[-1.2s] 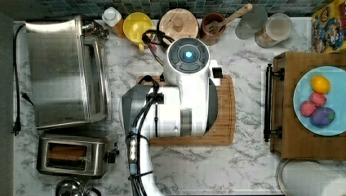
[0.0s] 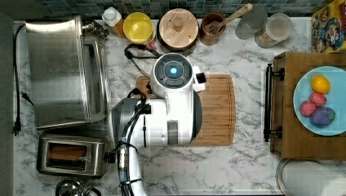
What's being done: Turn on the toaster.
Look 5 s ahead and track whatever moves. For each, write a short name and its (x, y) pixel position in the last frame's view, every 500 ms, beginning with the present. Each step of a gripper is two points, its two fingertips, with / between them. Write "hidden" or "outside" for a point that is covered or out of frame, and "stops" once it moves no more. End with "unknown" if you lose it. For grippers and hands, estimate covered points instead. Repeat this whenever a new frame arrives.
gripper: (169, 99)/(165, 97) (143, 120)/(138, 119) (121, 139)/(116, 138) (118, 146)/(113, 145) (122, 151)/(117, 151) (119, 152)/(114, 152) (121, 155)/(117, 155) (115, 156)/(110, 157) (113, 157)/(109, 158) (115, 156)/(111, 156) (117, 153)/(113, 153)

